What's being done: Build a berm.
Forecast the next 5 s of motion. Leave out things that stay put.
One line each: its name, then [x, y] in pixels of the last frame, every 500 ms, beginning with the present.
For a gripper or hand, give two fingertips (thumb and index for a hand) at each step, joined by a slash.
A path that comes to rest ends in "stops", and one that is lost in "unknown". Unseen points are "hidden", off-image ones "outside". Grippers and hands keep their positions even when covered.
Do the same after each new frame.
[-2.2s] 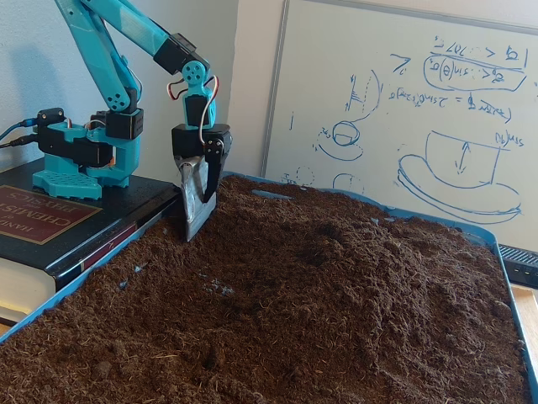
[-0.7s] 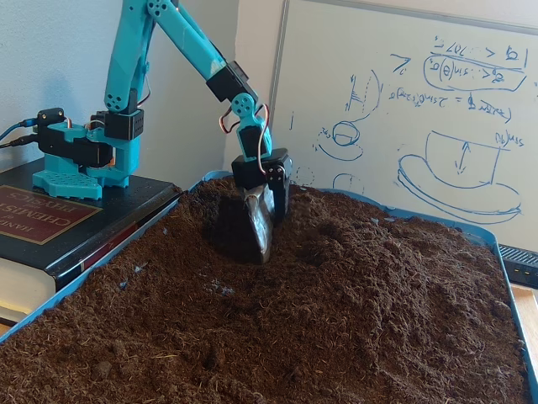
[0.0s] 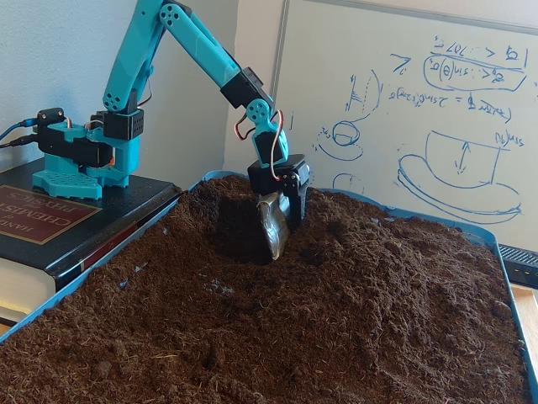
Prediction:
silver scoop: [273, 226] [298, 216] [327, 175] [254, 191] [219, 192] [216, 199] [230, 204] [270, 205] [309, 206] [325, 193] [317, 164]
black robot gripper: [294, 231]/[281, 233] [318, 219]/[306, 223] [340, 175]/[331, 181] [264, 191]/[255, 195] [227, 194]/[217, 197] [225, 203]/[215, 204] [241, 208]/[230, 209] [284, 210]/[273, 211] [328, 211]/[315, 213] [342, 200]/[330, 203] [332, 171]/[322, 175]

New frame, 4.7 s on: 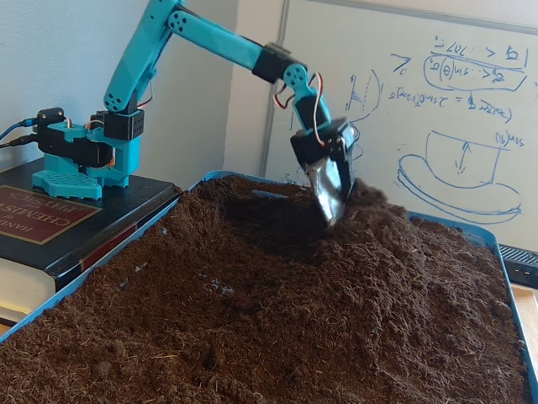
silver scoop: [329, 187] [309, 150] [354, 143] [415, 246] [404, 314] [374, 312] [340, 296] [331, 272] [418, 209] [433, 200] [438, 213]
black robot gripper: [345, 194]/[334, 197] [324, 155]/[314, 160] [371, 145]/[363, 151] [435, 244]/[426, 251] [424, 315]/[414, 322] [392, 316]/[382, 321] [354, 302]/[345, 305] [342, 279]/[333, 281] [429, 212]/[420, 218] [445, 200]/[437, 207] [451, 212]/[442, 219]

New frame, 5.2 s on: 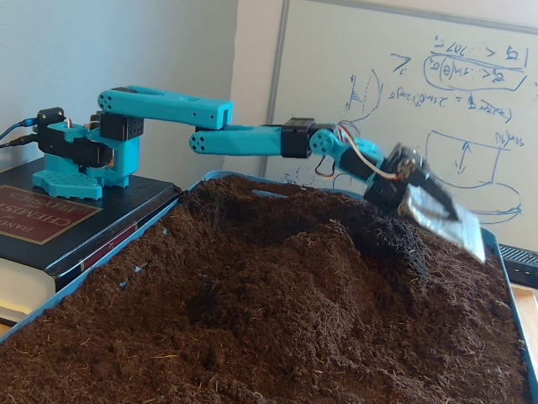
silver scoop: [444, 220] [414, 282] [400, 279] [368, 263] [340, 253] [363, 191] [445, 176] [420, 217] [401, 231] [388, 237] [370, 233]
black robot gripper: [456, 219]/[448, 226] [429, 282]/[420, 289] [414, 280]/[404, 285] [382, 265]/[372, 270] [353, 258]/[343, 262] [375, 193]/[366, 199] [461, 173]/[453, 181] [431, 214]/[423, 221] [411, 230]/[402, 237] [399, 240]/[389, 244] [378, 239]/[368, 242]

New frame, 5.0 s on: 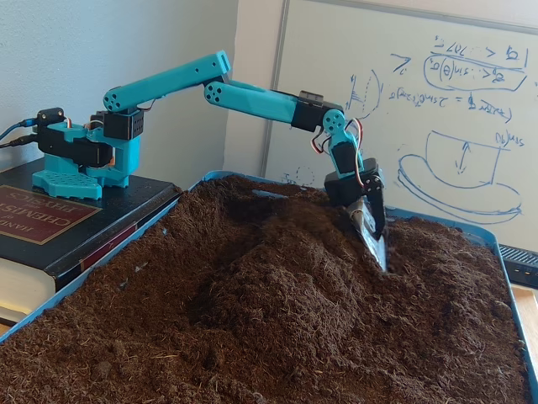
silver scoop: [370, 233] [332, 225] [371, 216] [399, 211] [383, 222] [367, 233] [346, 230] [342, 218] [377, 228] [377, 249] [343, 266]
black robot gripper: [378, 239]/[368, 242] [345, 235]/[335, 235] [382, 220]/[373, 224] [410, 210]/[400, 217] [393, 223]/[384, 229] [377, 236]/[368, 240] [357, 234]/[347, 238] [354, 222]/[344, 226] [388, 229]/[379, 234] [388, 250]/[379, 255] [354, 271]/[345, 274]

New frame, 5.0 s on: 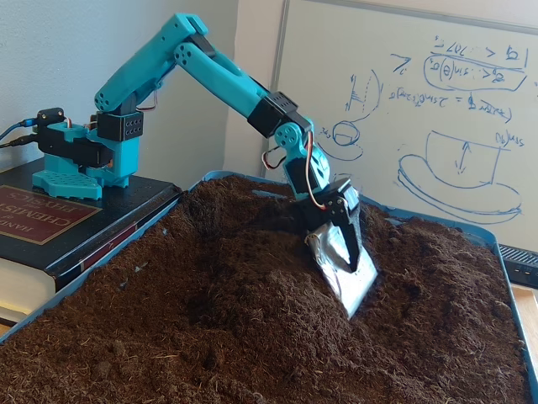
silver scoop: [343, 266] [321, 252] [323, 274] [330, 306] [328, 322] [314, 314] [305, 297] [343, 276] [382, 261] [354, 257] [331, 243]
black robot gripper: [354, 271]/[345, 274] [331, 259]/[322, 262] [334, 281]/[324, 284] [343, 312]/[333, 314] [342, 327]/[332, 330] [327, 320]/[316, 322] [317, 303]/[308, 306] [354, 278]/[344, 282] [393, 262]/[383, 267] [366, 261]/[356, 265] [341, 249]/[331, 252]
human hand: outside outside outside outside outside outside outside outside outside [329, 175]/[327, 188] [255, 177]/[257, 191]

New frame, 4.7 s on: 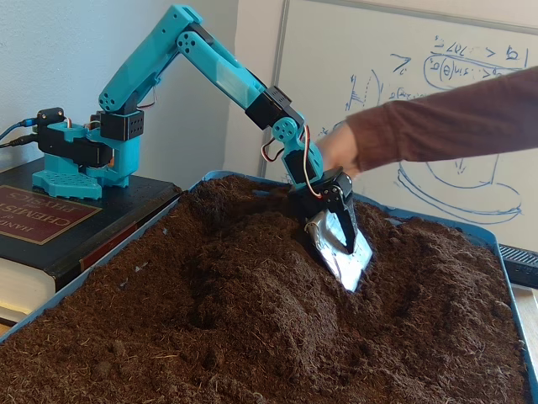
silver scoop: [340, 247] [324, 240] [266, 182] [208, 175] [212, 209] [209, 218] [199, 205] [187, 188] [198, 184] [214, 187] [221, 202]
black robot gripper: [351, 253]/[340, 257] [335, 246]/[325, 249] [274, 188]/[264, 189] [215, 181]/[205, 181] [226, 218]/[215, 218] [229, 227]/[216, 228] [214, 212]/[202, 213] [197, 193]/[186, 193] [207, 190]/[197, 189] [222, 194]/[212, 193] [230, 208]/[220, 206]
human hand: [291, 176]/[294, 190] [231, 178]/[233, 191] [344, 205]/[334, 228] [409, 243]/[384, 268] [481, 372]/[424, 347] outside outside outside outside outside outside

